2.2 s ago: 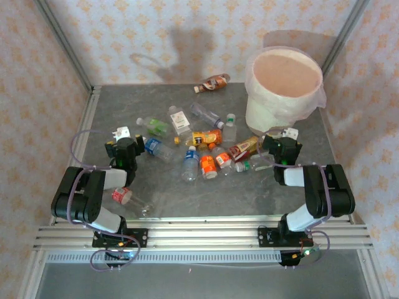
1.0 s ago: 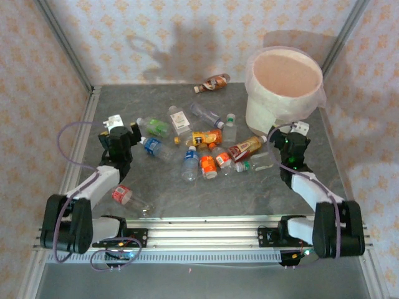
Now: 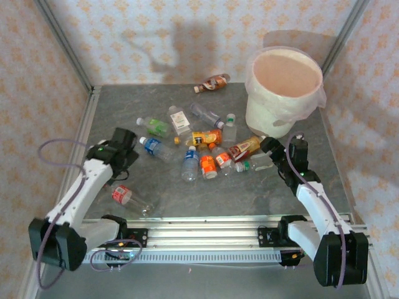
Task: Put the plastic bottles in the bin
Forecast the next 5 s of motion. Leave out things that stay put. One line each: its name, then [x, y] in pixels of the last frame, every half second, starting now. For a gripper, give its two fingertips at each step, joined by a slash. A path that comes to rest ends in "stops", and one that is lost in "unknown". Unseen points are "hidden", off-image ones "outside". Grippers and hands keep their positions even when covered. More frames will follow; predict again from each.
clear cola bottle with red cap and label: [131, 199] [131, 199] [131, 199] [140, 172] [179, 138] [212, 130] [225, 131] [227, 128] [229, 126] [254, 86] [275, 53]
robot's left gripper: [110, 175]/[128, 157] [107, 195]/[121, 176] [114, 201]/[124, 186] [122, 168]/[129, 157] [177, 122]/[186, 118] [221, 116]/[229, 114] [228, 117]/[235, 115] [226, 118]/[236, 115] [212, 104]/[228, 102] [163, 113]/[185, 105] [151, 126]/[173, 116]
robot's right gripper: [265, 142]/[279, 156] [265, 143]/[281, 155] [266, 139]/[282, 152] [259, 133]/[271, 144] [233, 134]/[244, 140] [214, 136]/[225, 138] [212, 138]/[222, 138] [215, 139]/[221, 138] [220, 133]/[227, 131] [243, 93]/[252, 93] [272, 52]/[282, 54]

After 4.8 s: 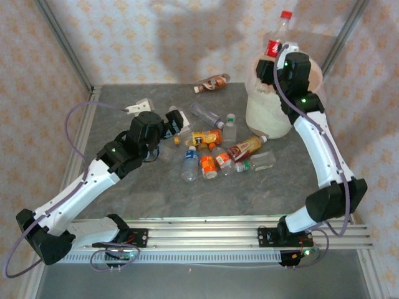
clear cola bottle with red cap and label: [272, 54] [280, 51] hidden hidden hidden hidden [274, 89] stops
robot's left gripper: [153, 123]/[176, 114] [149, 133]/[171, 123] [142, 143]/[163, 131] [146, 146]/[166, 135] [144, 148]/[164, 136] [143, 150]/[163, 136] [144, 152]/[162, 138] stops
robot's right gripper: [262, 62]/[273, 64] [270, 58]/[280, 59] [255, 70]/[268, 69] [253, 73]/[266, 73] [254, 70]/[272, 71] [270, 61]/[293, 65] [250, 115]/[269, 118] [263, 149]/[278, 166] [265, 150]/[276, 169] [266, 149]/[273, 166] [261, 156]/[267, 170]

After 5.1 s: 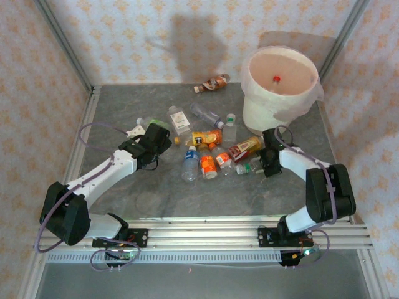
clear bottle with green band: [257, 165] [262, 161] [265, 132] [268, 96] [279, 70] [280, 81] hidden hidden hidden hidden hidden
robot's left gripper: [144, 155]/[162, 140] [143, 155]/[161, 140] [140, 151]/[158, 137] [143, 154]/[160, 139] [144, 155]/[161, 140] [143, 155]/[160, 140] [143, 155]/[160, 140] [141, 155]/[158, 139] [136, 155]/[150, 138] [142, 155]/[154, 139] [147, 152]/[156, 139]
robot's right gripper: [262, 157]/[267, 170] [269, 153]/[275, 165] [256, 134]/[262, 143] [264, 78]/[271, 83] [284, 48]/[296, 56] [273, 61]/[286, 62] [266, 70]/[282, 72] [268, 64]/[290, 68] [272, 73]/[297, 74] [246, 107]/[266, 102] [247, 109]/[268, 104]

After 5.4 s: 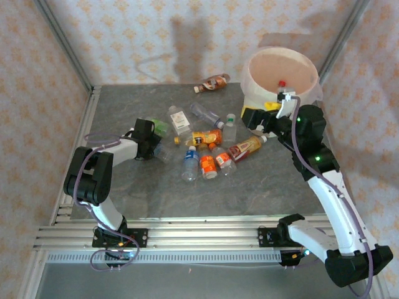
water bottle with blue label: [156, 149] [160, 139] [186, 121] [198, 113] [199, 111] [203, 109] [225, 94] [262, 64] [283, 55] [280, 65] hidden
robot's left gripper: [149, 151]/[156, 140] [151, 137]/[158, 127] [179, 113]/[186, 106] [192, 103]/[199, 99] [194, 102]/[201, 97] [183, 114]/[197, 104] [151, 133]/[167, 117] [158, 141]/[175, 126] [158, 146]/[174, 131] [155, 155]/[171, 140] [155, 155]/[171, 140]
robot's right gripper: [245, 107]/[265, 104] [238, 109]/[257, 106] [210, 119]/[227, 112] [191, 127]/[205, 120] [191, 125]/[199, 123] [195, 125]/[204, 124] [214, 106]/[226, 107] [259, 74]/[271, 77] [274, 63]/[285, 66] [274, 76]/[285, 78] [270, 79]/[287, 84]

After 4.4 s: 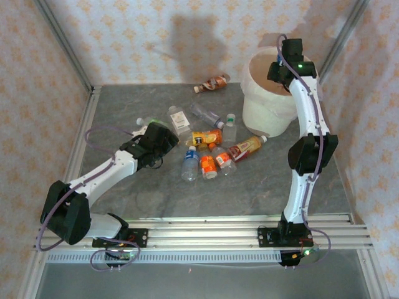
tea bottle with gold and red label: [246, 148] [246, 148] [246, 148] [246, 148] [246, 148] [246, 148] [246, 148] [252, 155] [253, 155] [247, 147] [241, 138]
robot's left gripper: [156, 154]/[172, 139] [155, 155]/[171, 140] [156, 157]/[172, 141] [159, 155]/[174, 140] [158, 154]/[171, 137] [158, 153]/[171, 137] [161, 150]/[177, 135] [163, 155]/[180, 143] stops
robot's right gripper: [274, 74]/[285, 76] [270, 81]/[286, 86] [275, 68]/[295, 75] [280, 74]/[302, 86] [243, 130]/[259, 141] [233, 138]/[248, 153] [236, 145]/[250, 160] [244, 155]/[260, 168] [243, 161]/[258, 167] [246, 161]/[259, 165] [237, 153]/[249, 155]

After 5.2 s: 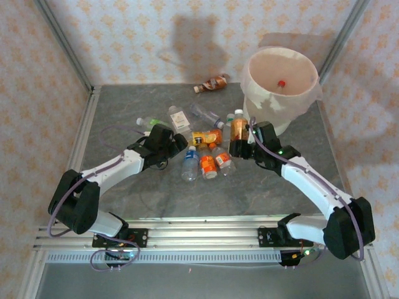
tea bottle with gold and red label: [239, 134] [238, 101] [252, 60] [285, 52] [299, 58] [301, 67] [294, 85] [290, 93] hidden [289, 94] [289, 94]
robot's left gripper: [166, 156]/[183, 143] [169, 152]/[184, 139] [161, 148]/[176, 134] [159, 151]/[175, 137] [159, 151]/[174, 137] [154, 154]/[169, 139] [152, 154]/[168, 140] [153, 155]/[168, 141] [151, 151]/[166, 135] [144, 135]/[158, 117] [145, 122]/[157, 106]
robot's right gripper: [232, 147]/[244, 148] [224, 116]/[235, 115] [243, 76]/[257, 77] [281, 64]/[296, 66] [293, 74]/[308, 73] [297, 75]/[317, 75] [296, 73]/[317, 74] [294, 67]/[321, 71] [283, 73]/[309, 81] [268, 110]/[289, 108] [267, 130]/[289, 126]

